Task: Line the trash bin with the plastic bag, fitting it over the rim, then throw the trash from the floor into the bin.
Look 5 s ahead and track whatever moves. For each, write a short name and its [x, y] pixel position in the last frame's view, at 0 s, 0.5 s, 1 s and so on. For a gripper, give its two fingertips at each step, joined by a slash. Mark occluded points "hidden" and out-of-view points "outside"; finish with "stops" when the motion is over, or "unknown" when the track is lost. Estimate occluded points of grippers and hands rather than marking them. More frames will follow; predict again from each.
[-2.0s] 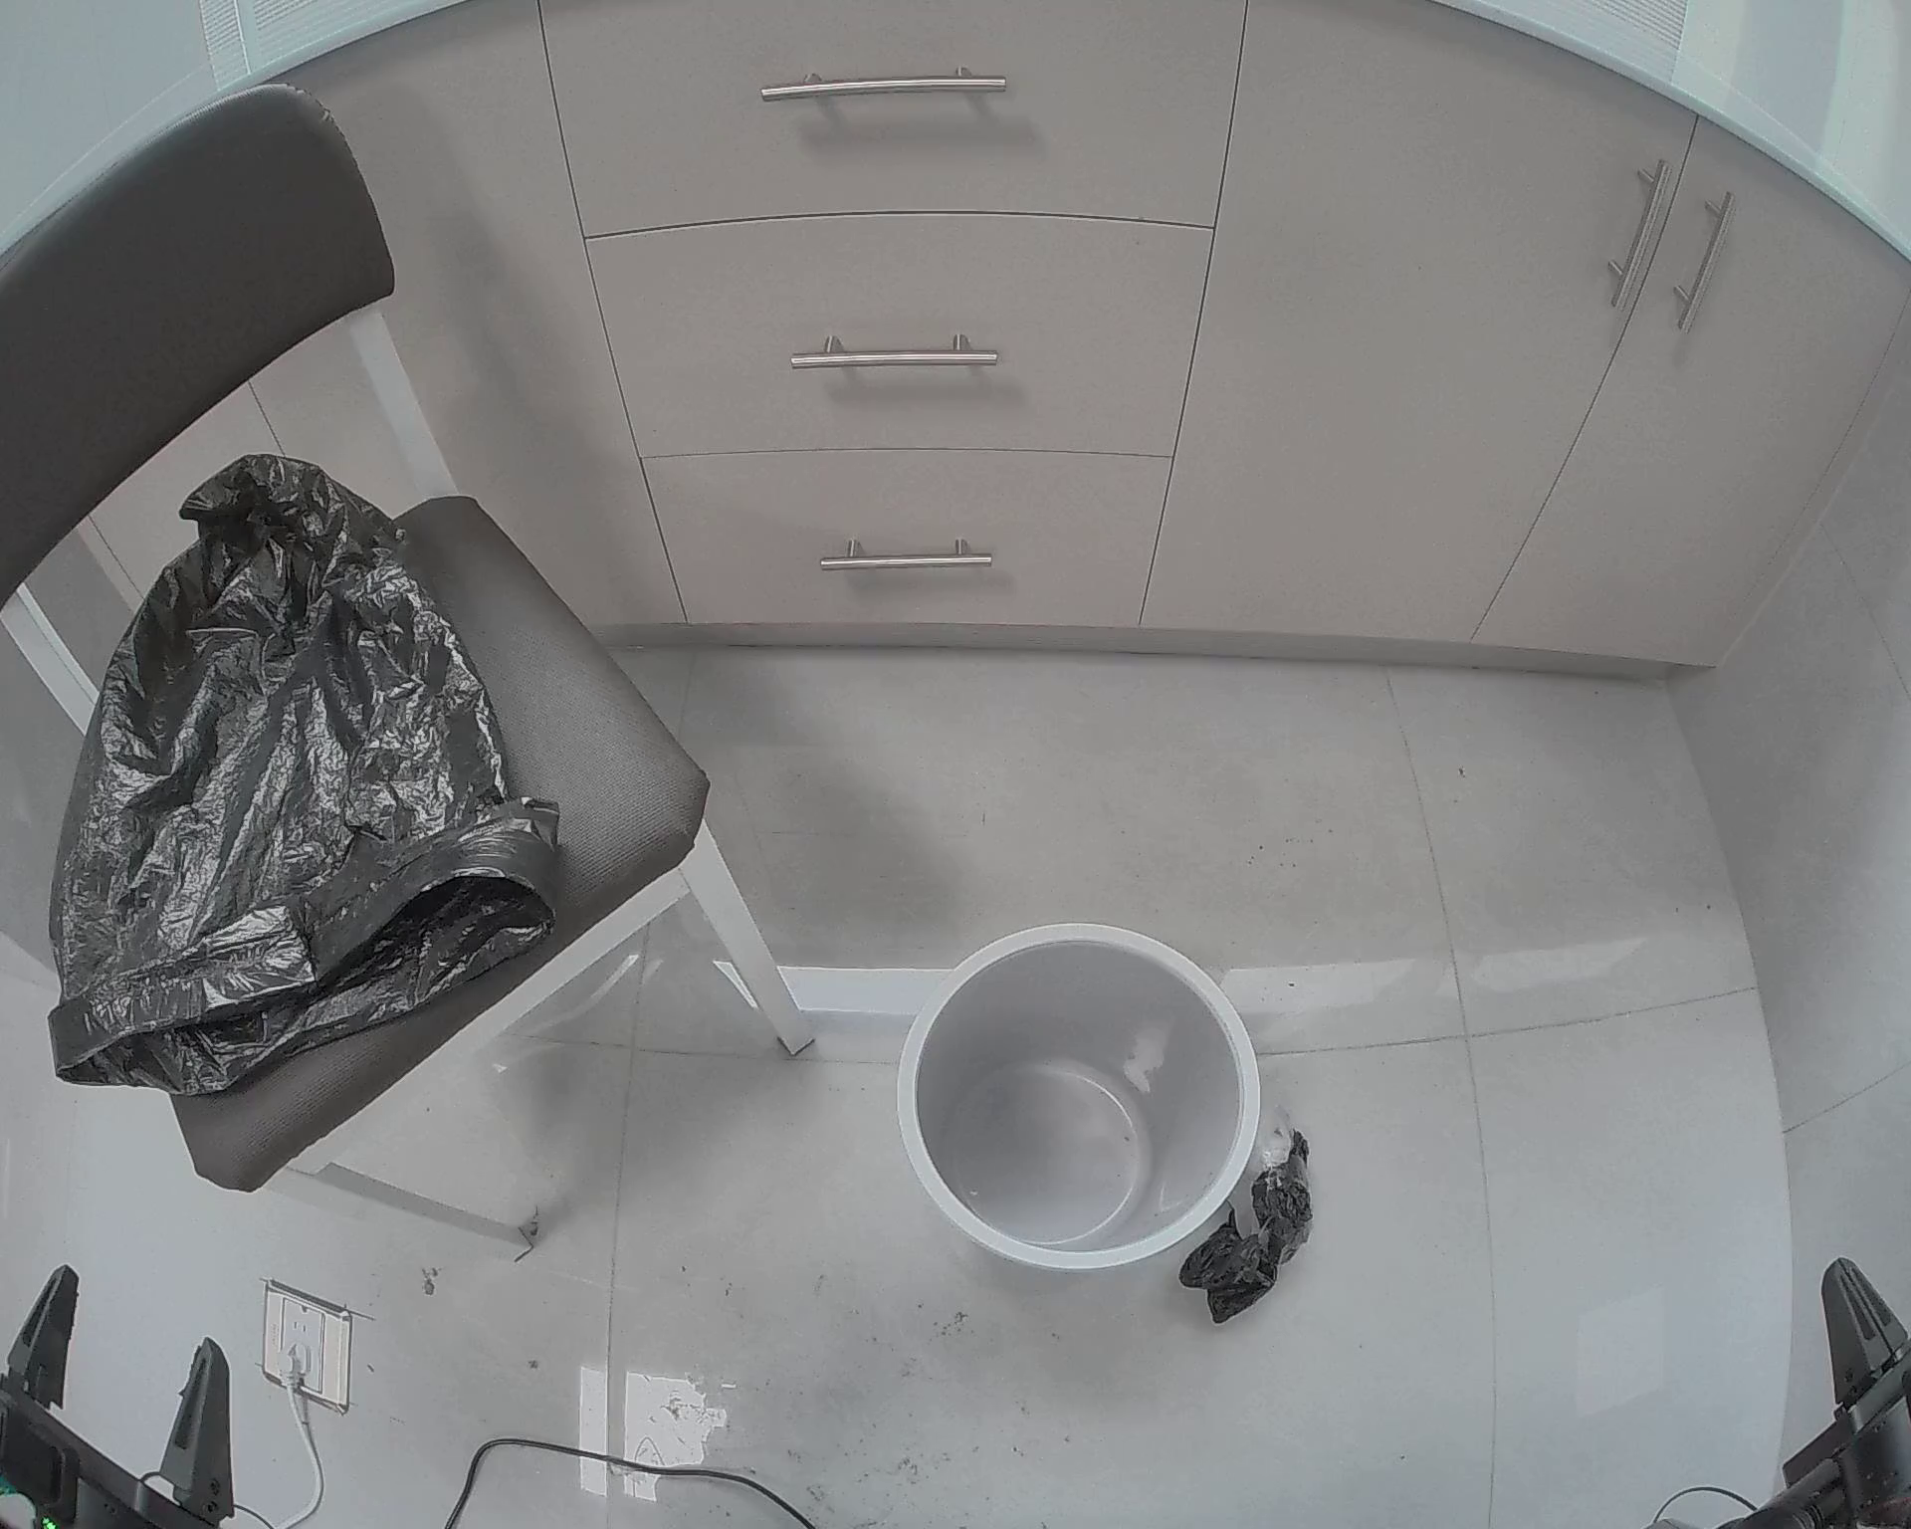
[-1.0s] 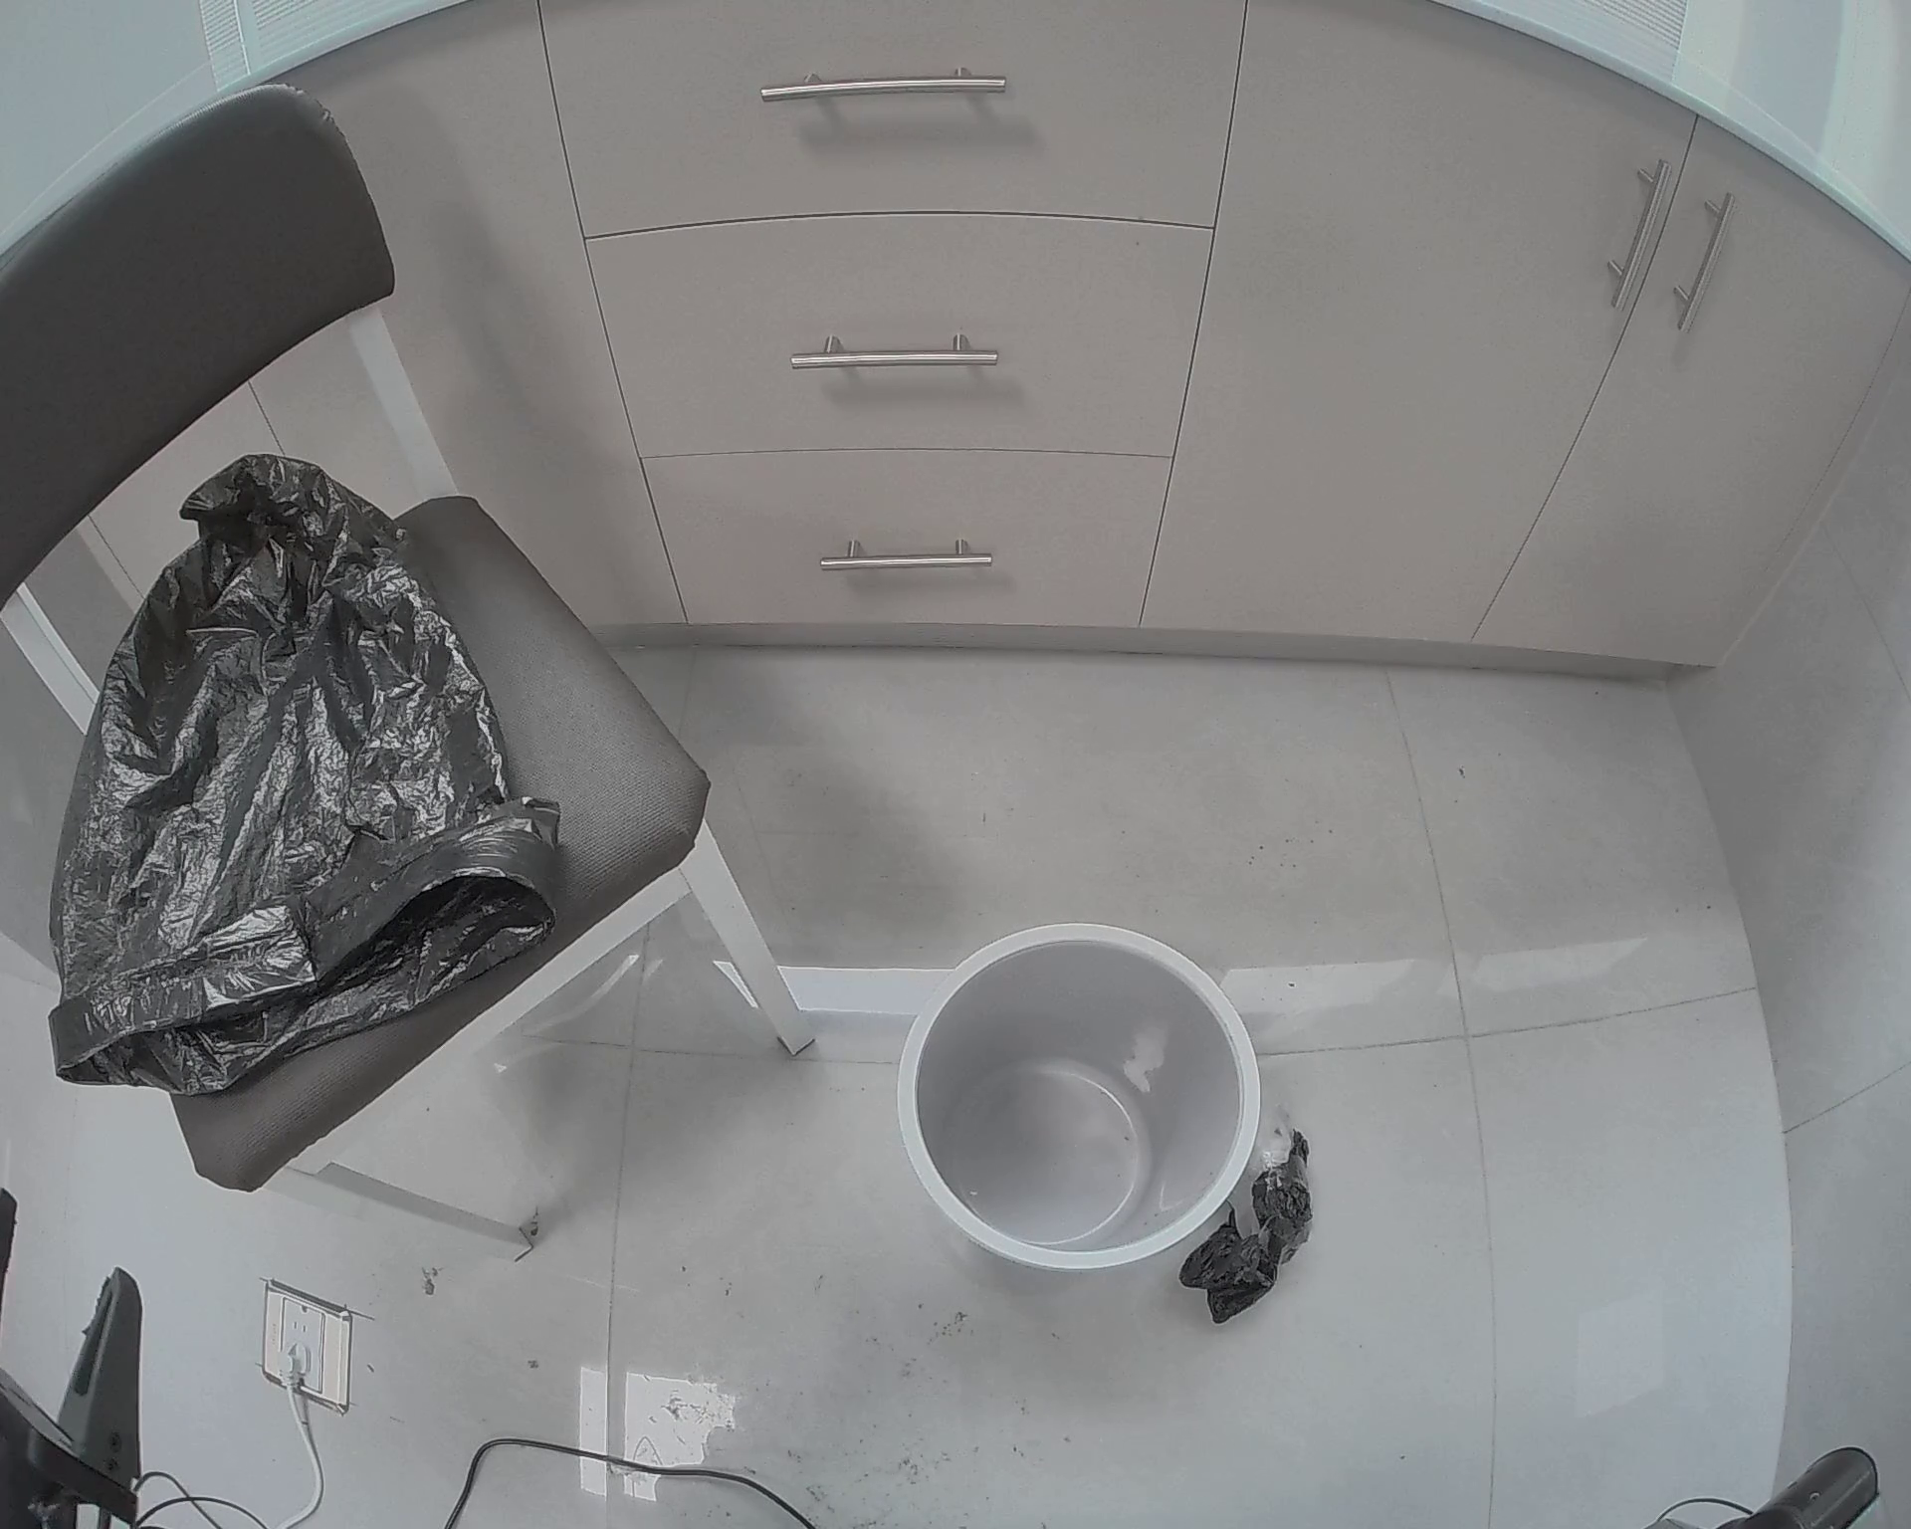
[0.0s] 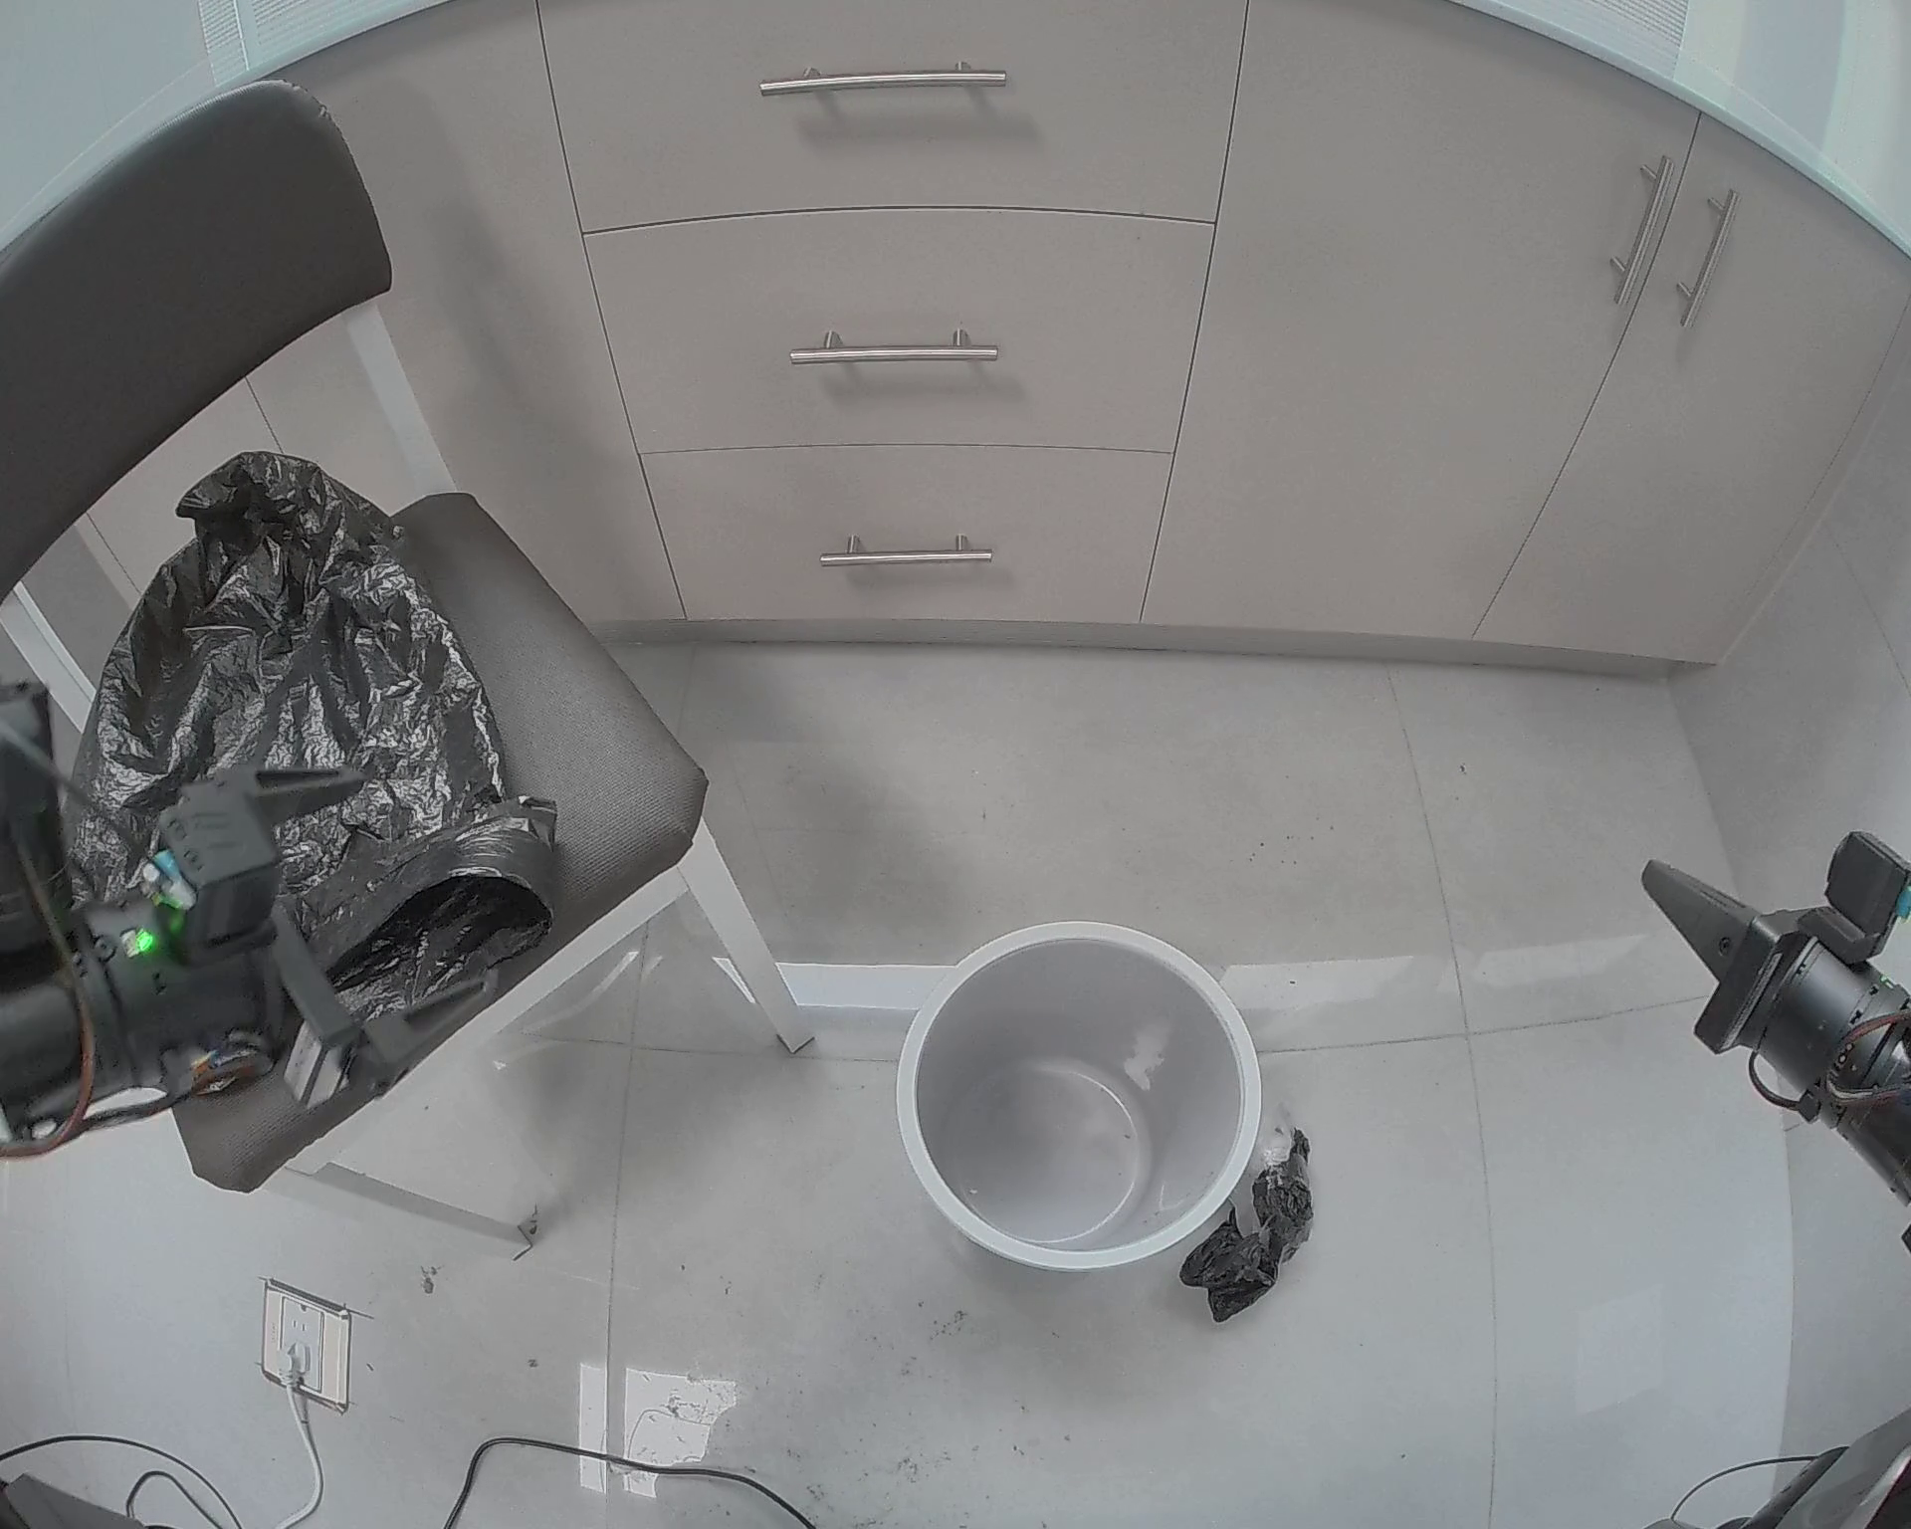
black plastic bag: [293, 794] [293, 794] [293, 794] [293, 794] [293, 793] [297, 780] [410, 757] [636, 806] [891, 780] [1071, 858] [1155, 920]
robot's left gripper: [363, 790]/[487, 978] [435, 741]/[536, 919] [432, 750]/[531, 915] [429, 741]/[527, 899] [432, 677]/[538, 826] [496, 740]/[502, 746] [591, 512]/[599, 509] [796, 580]/[805, 572] [1065, 518]/[1076, 509] [1255, 588]/[1267, 580] [1269, 631]/[1281, 623]
robot's right gripper: [1654, 864]/[1658, 864] [1621, 908]/[1625, 908] [1619, 911]/[1623, 911] [1618, 912]/[1622, 912] [1616, 915]/[1619, 915] [1613, 924]/[1617, 924] [1608, 949]/[1611, 949] [1540, 964]/[1610, 952] [1297, 1040]/[1453, 959] [1169, 1111]/[1344, 1009] [1184, 985]/[1361, 913]

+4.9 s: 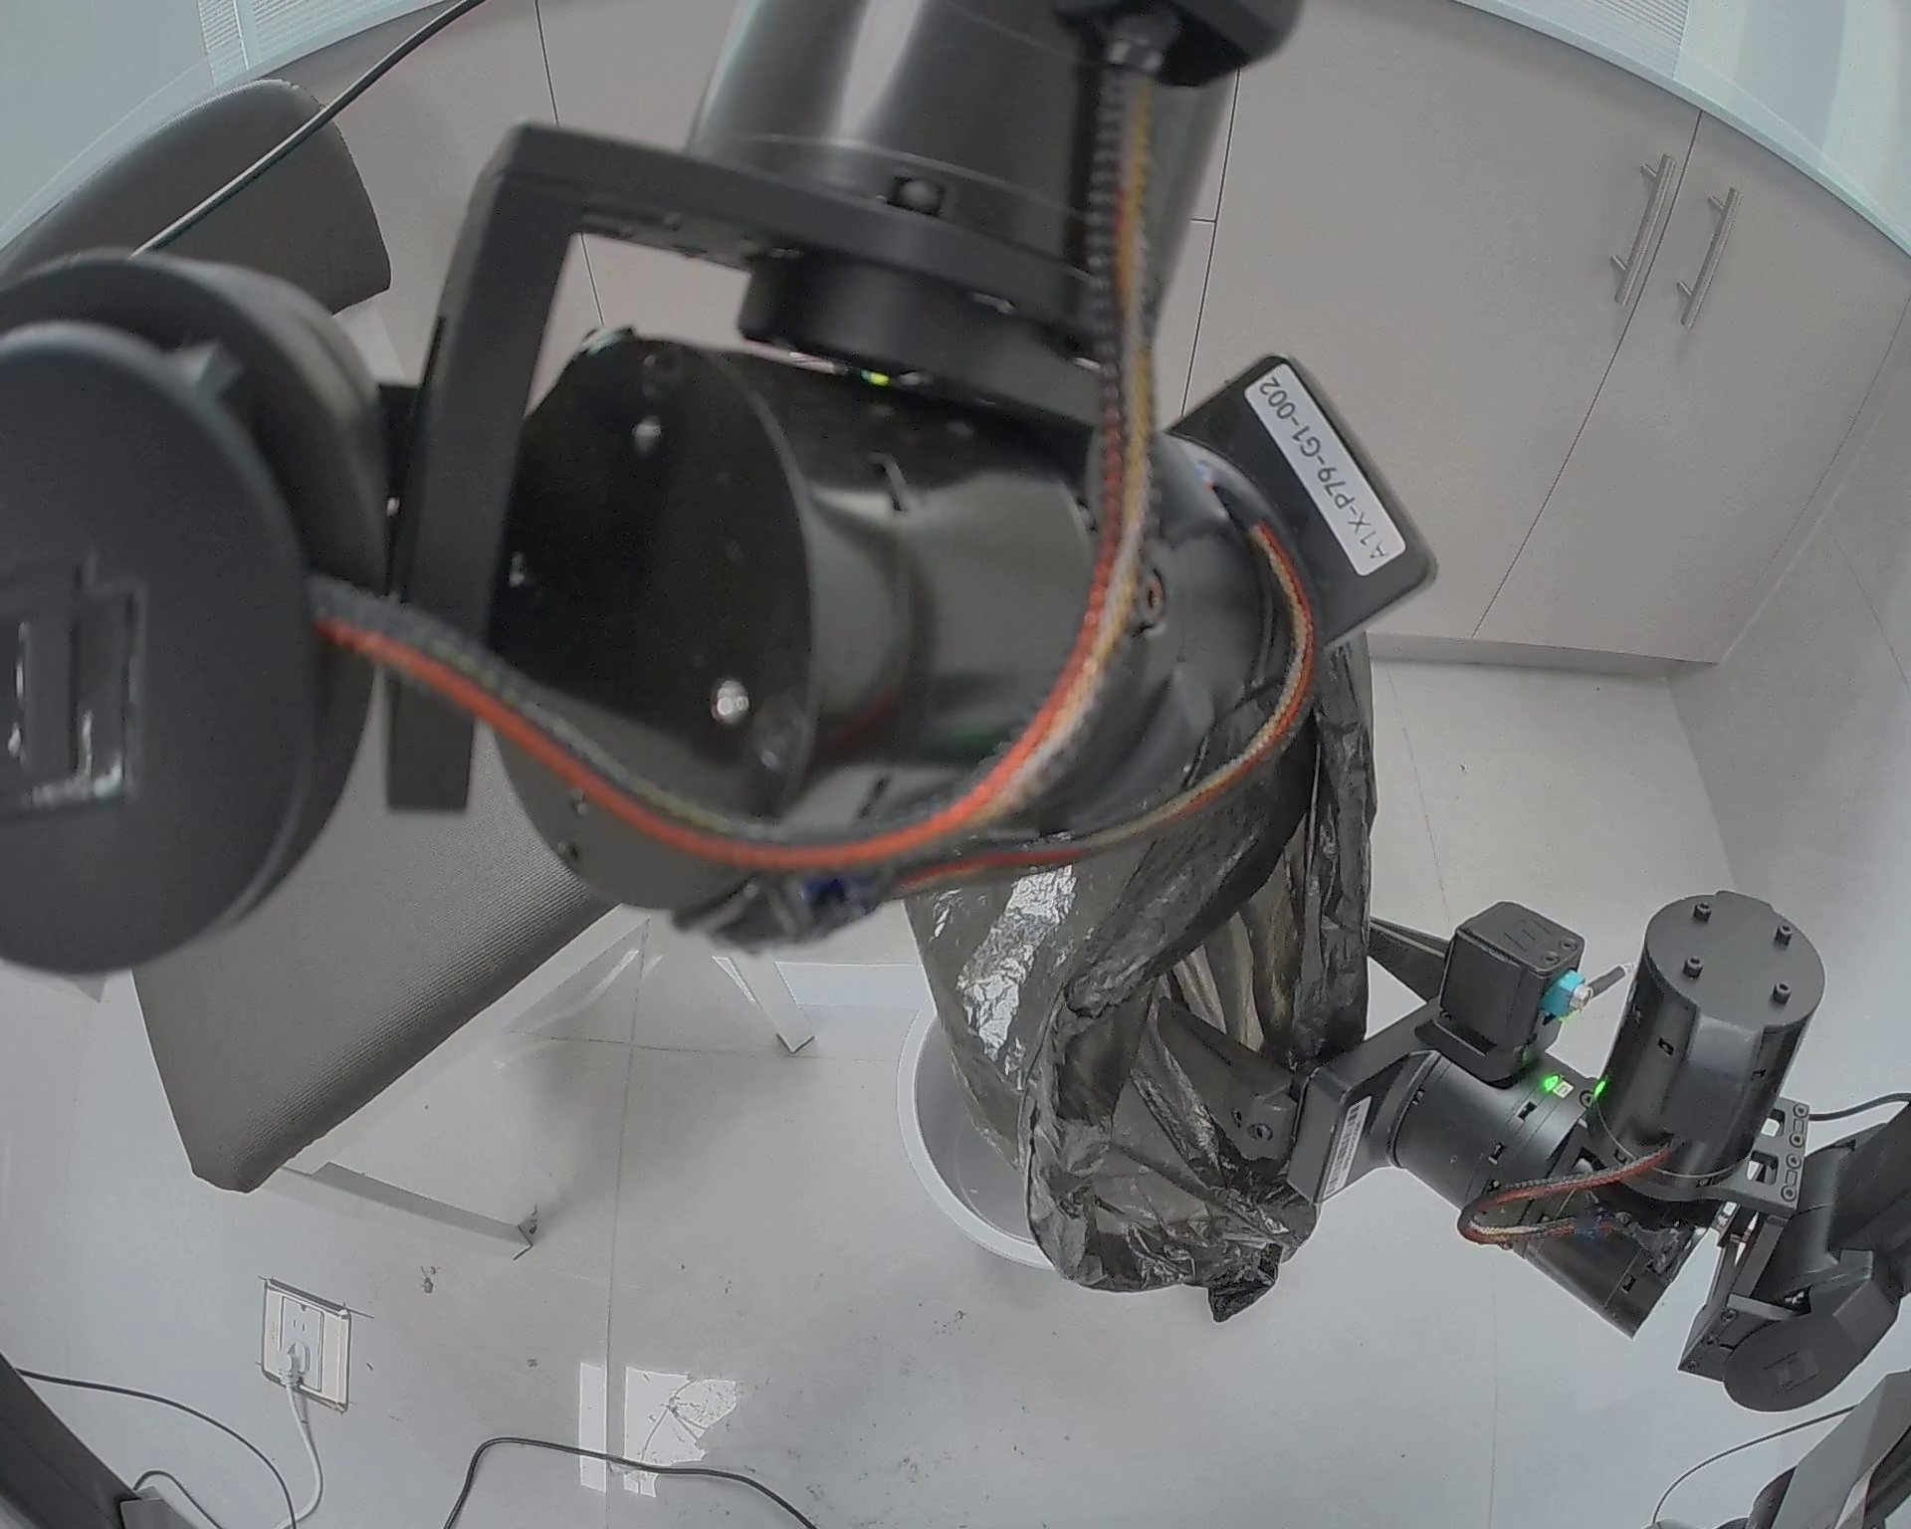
black plastic bag: [1150, 920] [1177, 923] [1203, 926] [1265, 939] [1312, 955] [1336, 975] [1314, 1011] [1270, 1045] [1230, 1069] [1185, 1084] [1153, 1078]
robot's left gripper: [1270, 626]/[1282, 618] [1274, 654]/[1286, 646] [1270, 674]/[1282, 666] [1255, 682]/[1267, 675] [1263, 734]/[1275, 727] [1257, 789]/[1269, 783] [1224, 861]/[1235, 855] [1182, 889]/[1193, 883] [1135, 899]/[1146, 893] [1078, 922]/[1088, 917] [1046, 935]/[1055, 931]
robot's right gripper: [1172, 997]/[1350, 919] [1280, 930]/[1357, 905] [1338, 890]/[1346, 887] [1378, 947]/[1385, 945] [1443, 862]/[1449, 862] [1417, 911]/[1423, 912] [1372, 960]/[1378, 960] [1307, 1000]/[1313, 1000] [1270, 1016]/[1276, 1015] [1229, 1034]/[1236, 1034] [1211, 1007]/[1217, 1007]

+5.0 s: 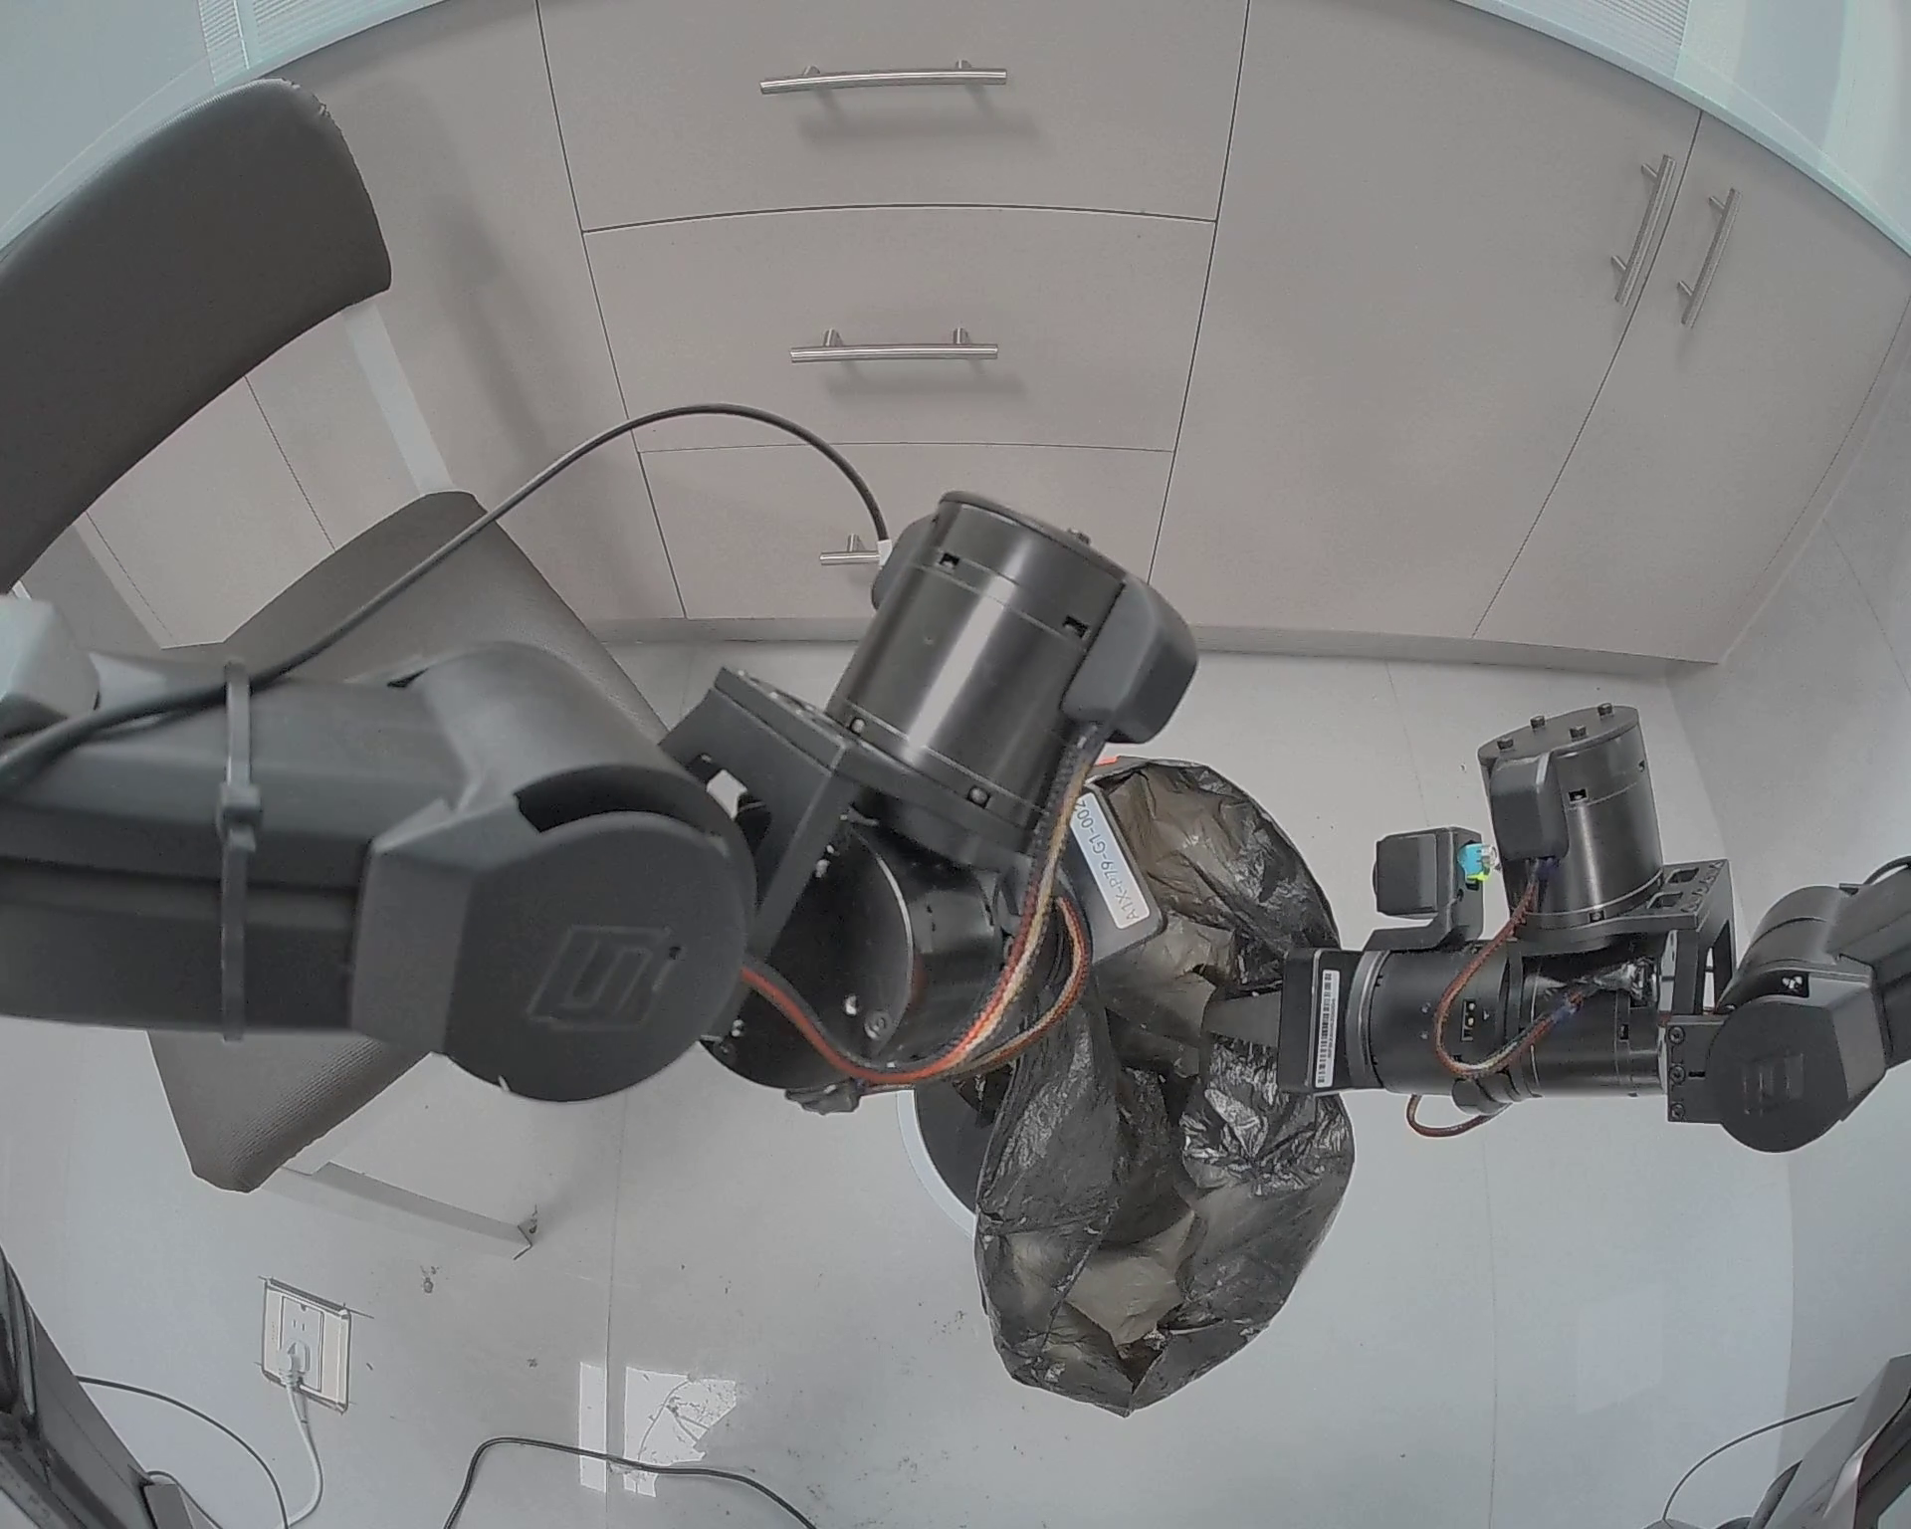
black plastic bag: [1153, 1078] [1141, 1069] [1120, 1063] [1121, 1072] [1113, 1103] [1111, 1131] [1109, 1125] [1108, 1117] [1102, 1108] stops
robot's left gripper: [1046, 935]/[1055, 931] [1040, 941]/[1049, 936] [1017, 933]/[1025, 928] [1000, 947]/[1007, 943] [965, 971]/[971, 968] [927, 991]/[933, 988] [901, 984]/[906, 981] [917, 987]/[923, 985] [911, 970]/[917, 967] stops
robot's right gripper: [1211, 1007]/[1217, 1007] [1221, 957]/[1227, 958] [1204, 951]/[1210, 952] [1216, 933]/[1222, 934] [1217, 969]/[1221, 970] [1235, 1005]/[1240, 1005] [1253, 1024]/[1258, 1023] [1251, 993]/[1271, 990] [1171, 984]/[1296, 965] [1100, 949]/[1231, 916] [1094, 921]/[1223, 892]

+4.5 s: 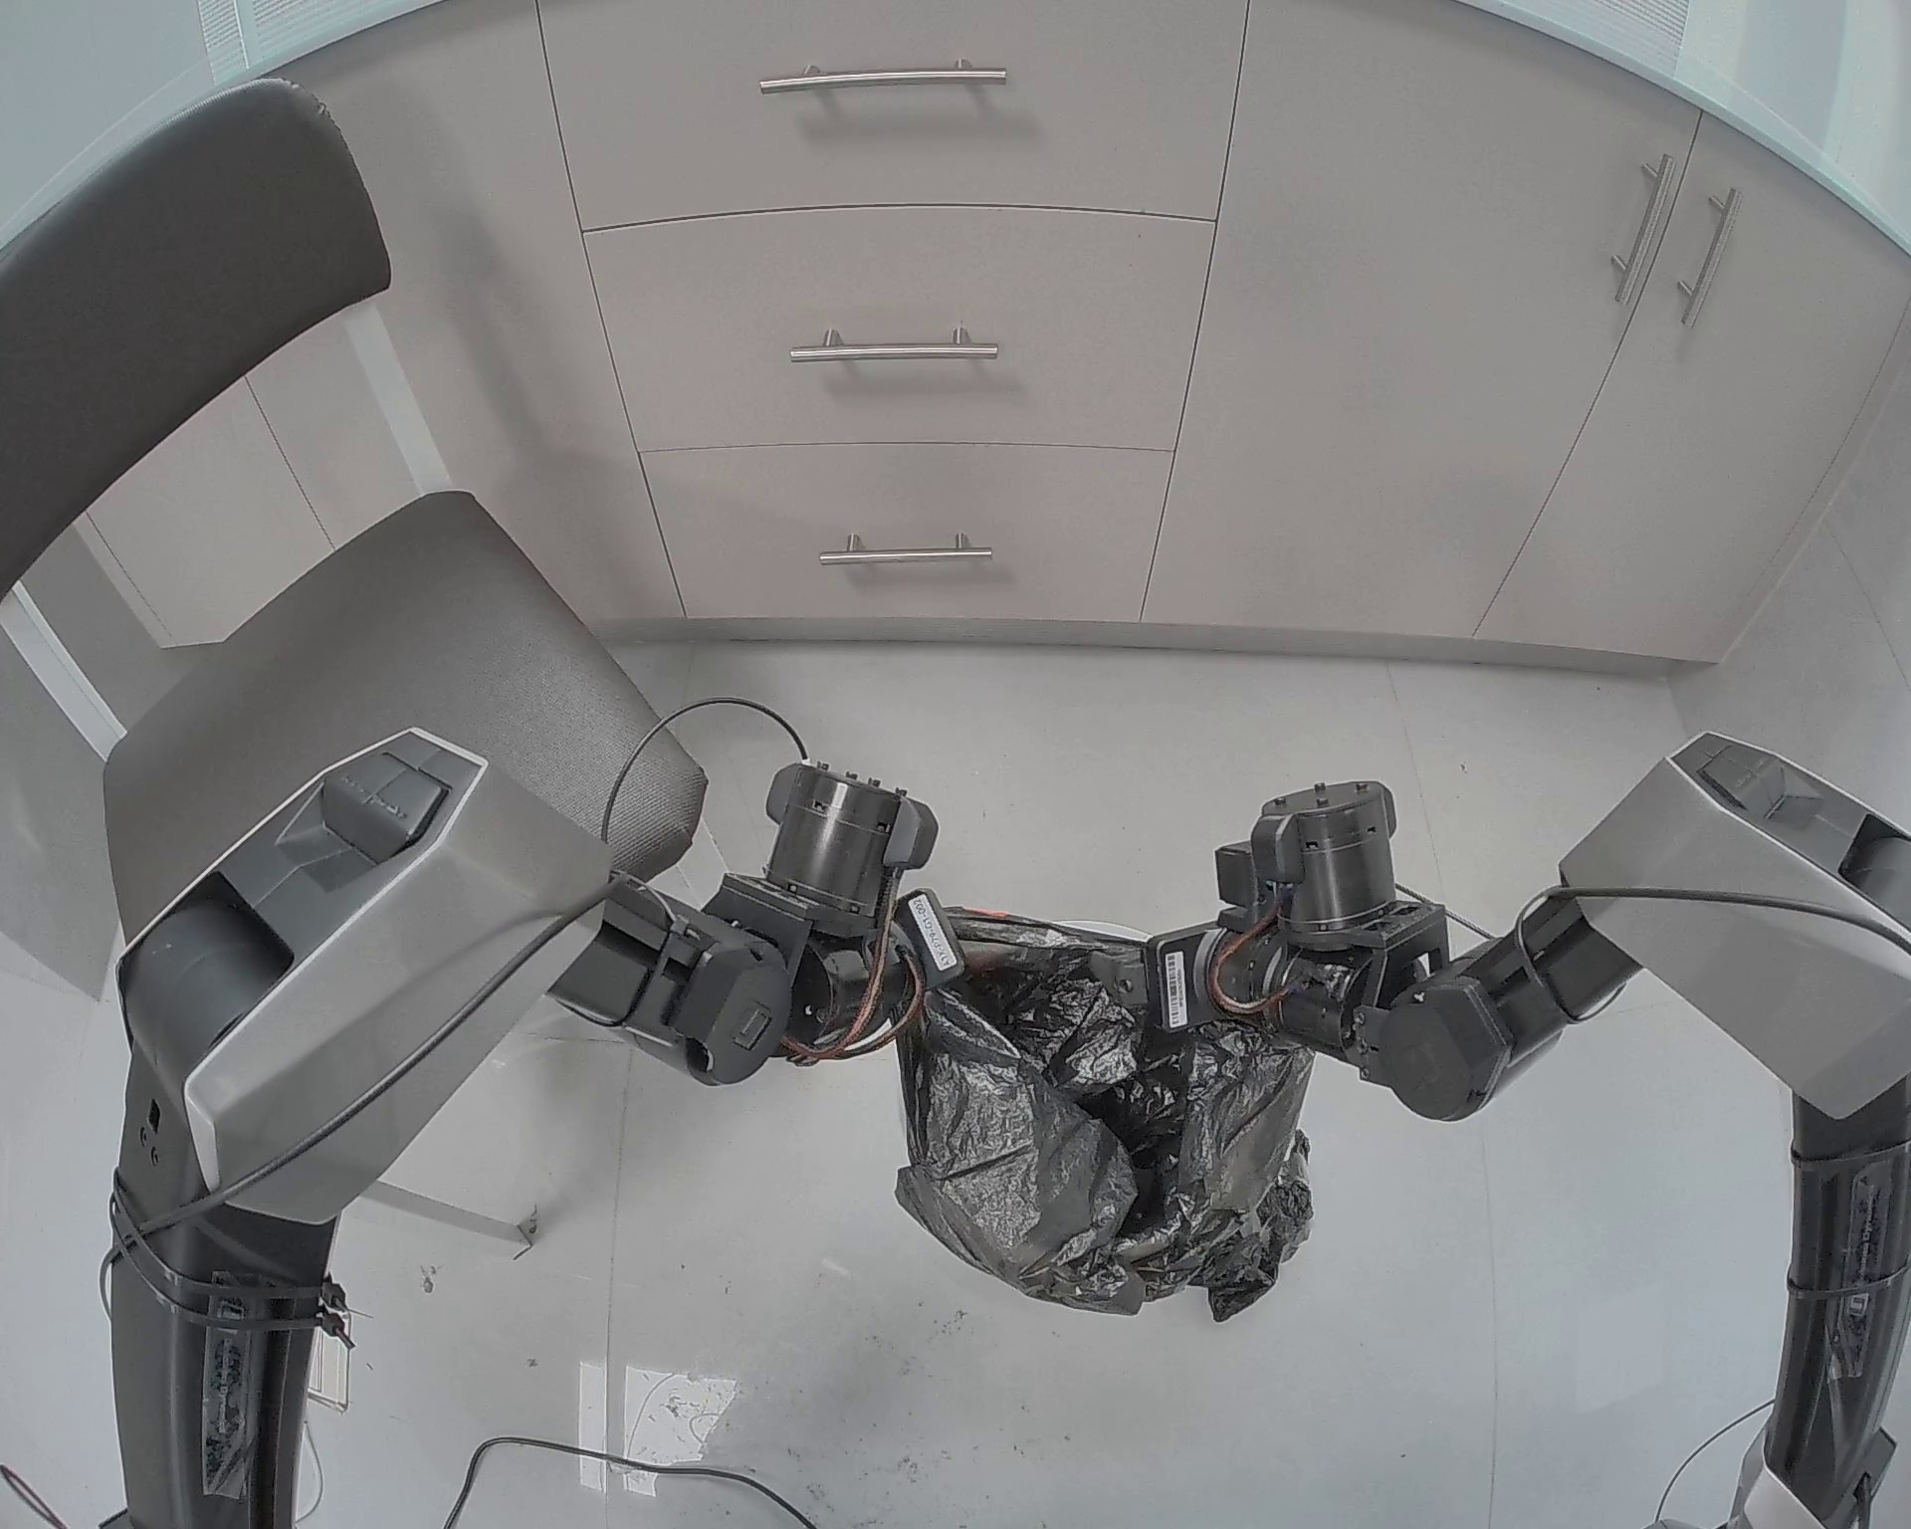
robot's left gripper: [903, 967]/[909, 964] [899, 967]/[905, 964] [894, 976]/[900, 974] [887, 1003]/[905, 997] [790, 1005]/[921, 963] [759, 1008]/[892, 981] [753, 1035]/[887, 1023] [745, 1068]/[878, 1066] [742, 1079]/[875, 1079] stops
robot's right gripper: [1100, 949]/[1231, 916] [1094, 921]/[1223, 892] [1102, 888]/[1227, 866] [1103, 892]/[1228, 871] [1110, 891]/[1234, 870] [1122, 890]/[1246, 871] [1140, 900]/[1261, 883] [1159, 908]/[1278, 892] [1182, 909]/[1299, 896] [1175, 867]/[1299, 856] [1184, 974]/[1309, 961]

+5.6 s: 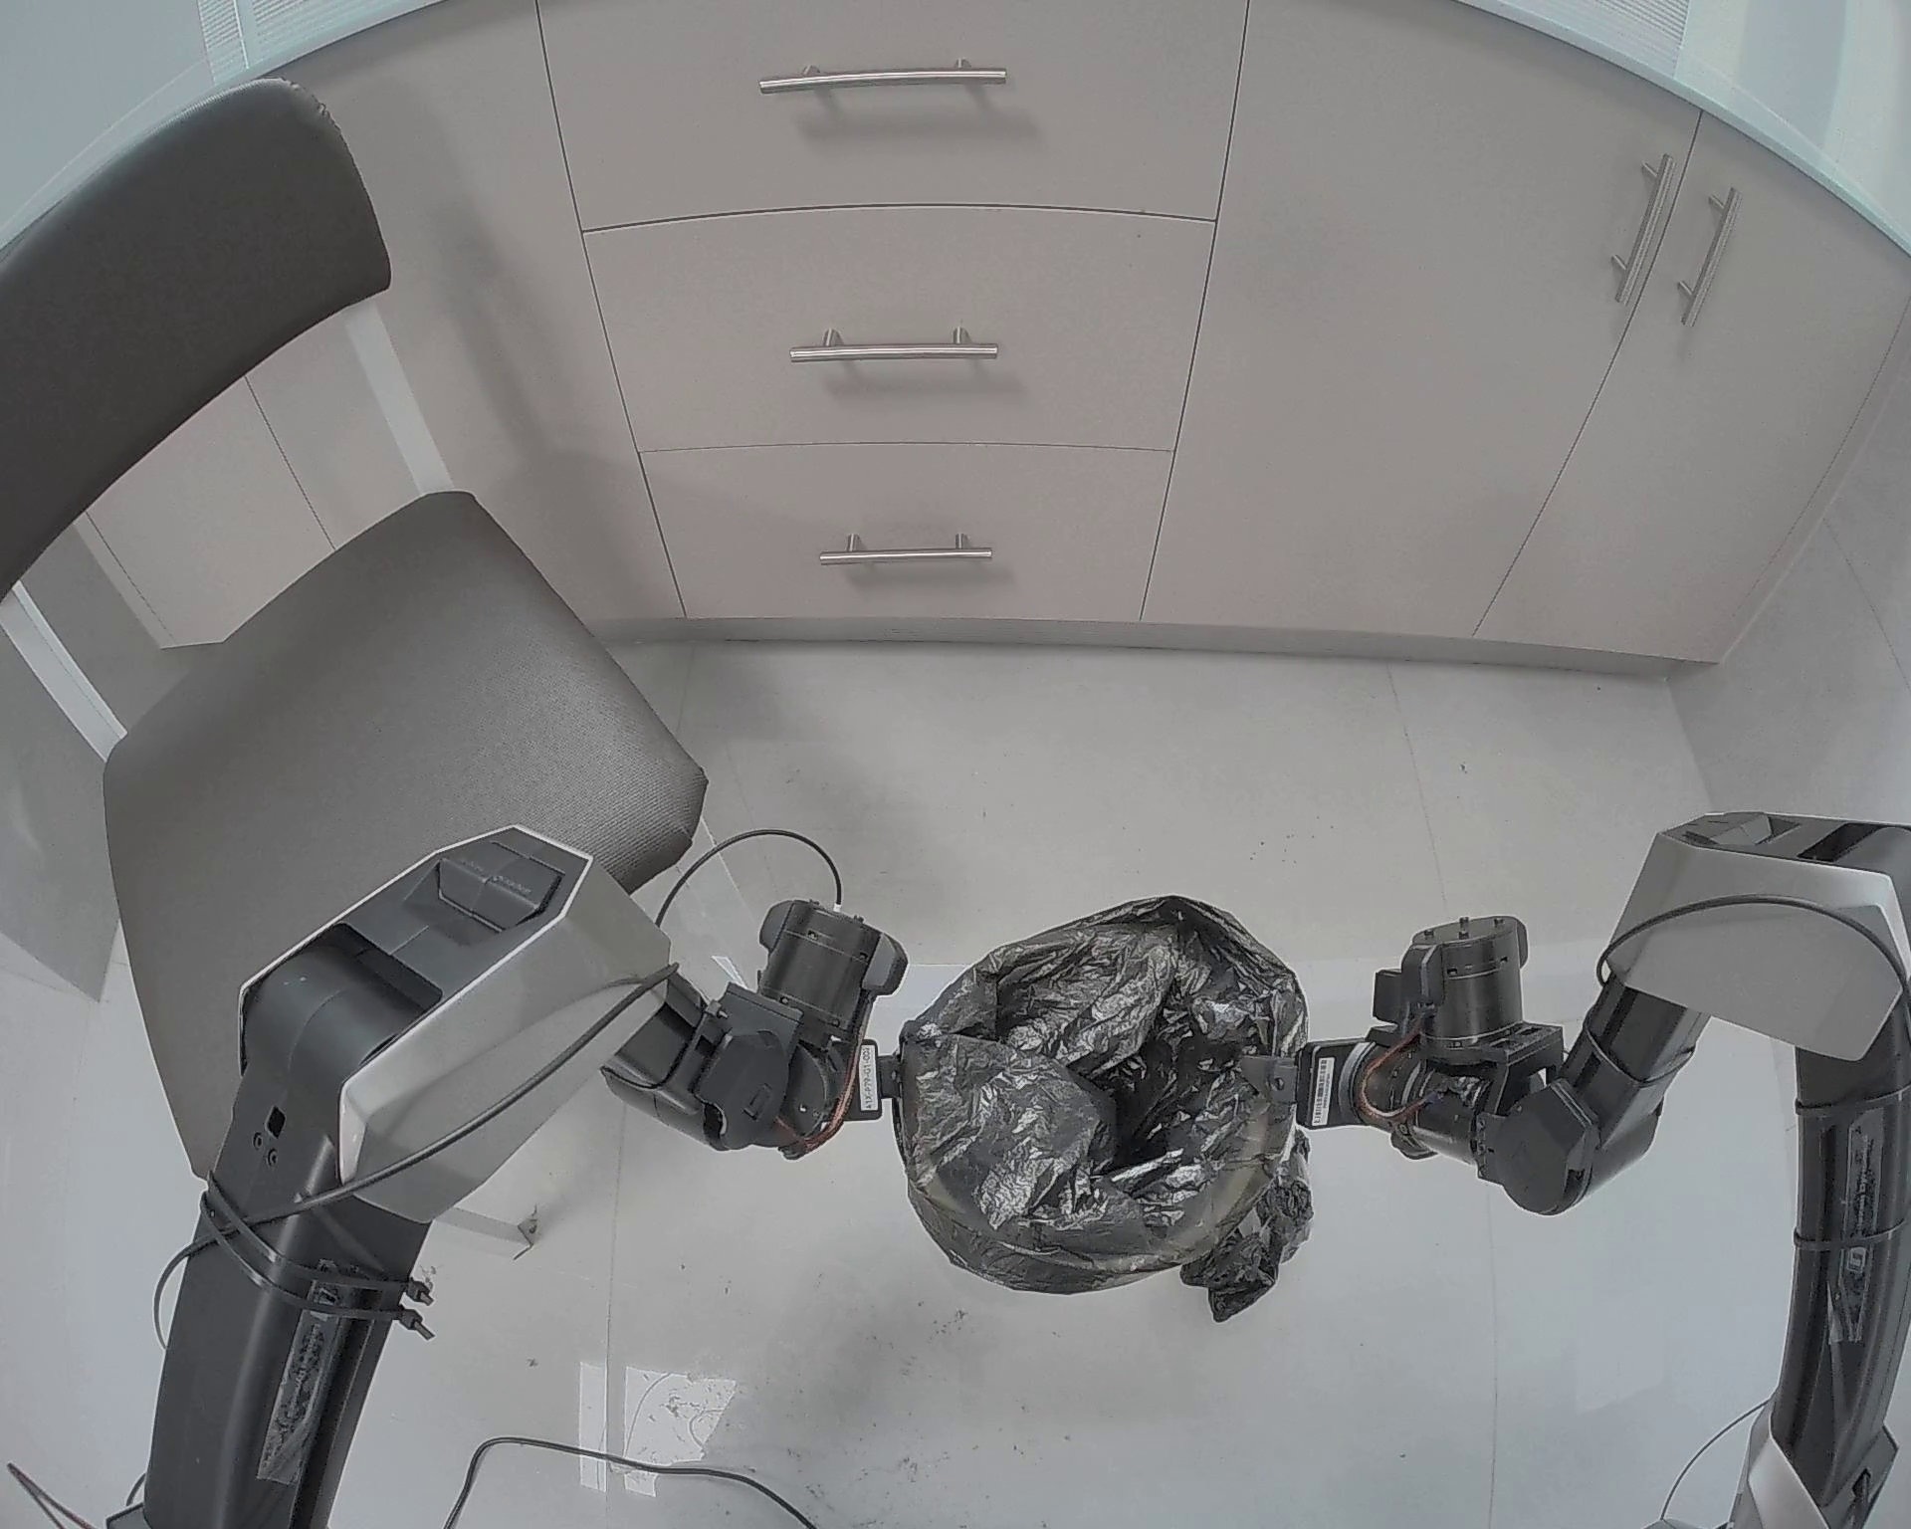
robot's right gripper: [1253, 1055]/[1370, 1045] [1248, 1011]/[1367, 1004] [1230, 914]/[1349, 916] [1228, 930]/[1344, 933] [1258, 931]/[1369, 938] [1260, 957]/[1368, 963] [1281, 963]/[1387, 972] [1245, 979]/[1360, 983] [1132, 1065]/[1259, 1048] [1027, 1086]/[1161, 1058] [953, 1153]/[1088, 1114]

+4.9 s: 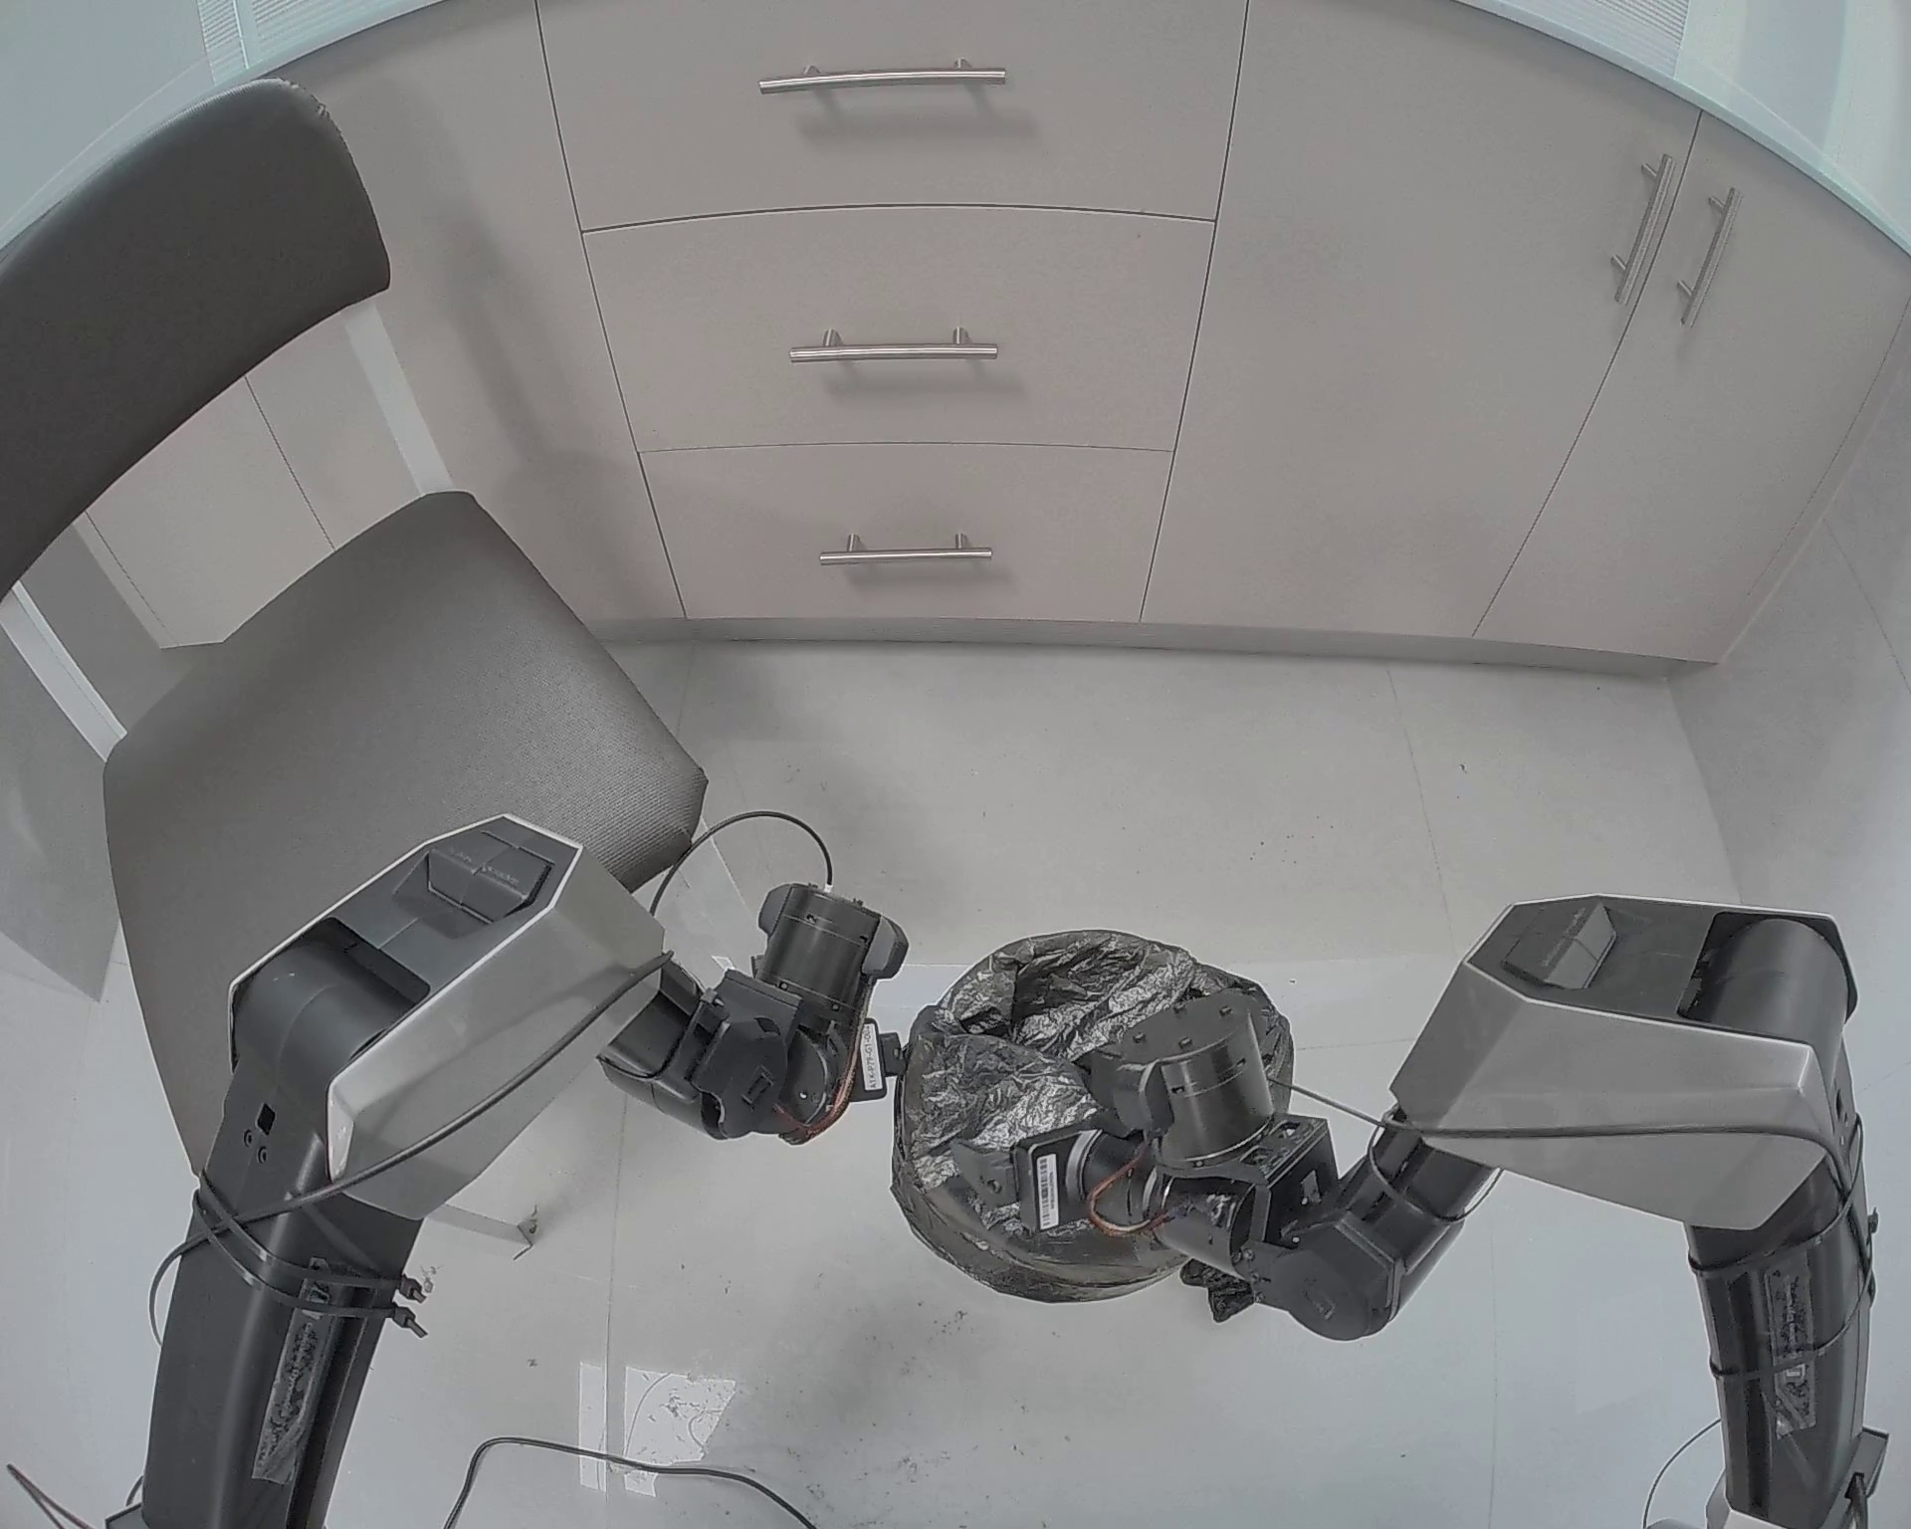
robot's left gripper: [743, 1073]/[875, 1059] [737, 1044]/[869, 1019] [742, 1027]/[873, 996] [742, 1027]/[874, 996] [743, 1027]/[875, 997] [743, 1027]/[875, 997] [743, 1026]/[875, 996] [743, 1027]/[875, 996] [744, 1028]/[875, 997] [763, 1039]/[892, 1004] [793, 1061]/[918, 1021]
robot's right gripper: [961, 1138]/[1095, 1101] [935, 1209]/[1070, 1170] [897, 1260]/[1034, 1213] [893, 1246]/[1036, 1195] [1057, 1093]/[1196, 1043] [1117, 1049]/[1248, 993] [1125, 960]/[1256, 914] [1151, 925]/[1286, 882] [1325, 894]/[1450, 870] [1357, 830]/[1466, 841] [1327, 1151]/[1428, 1152]

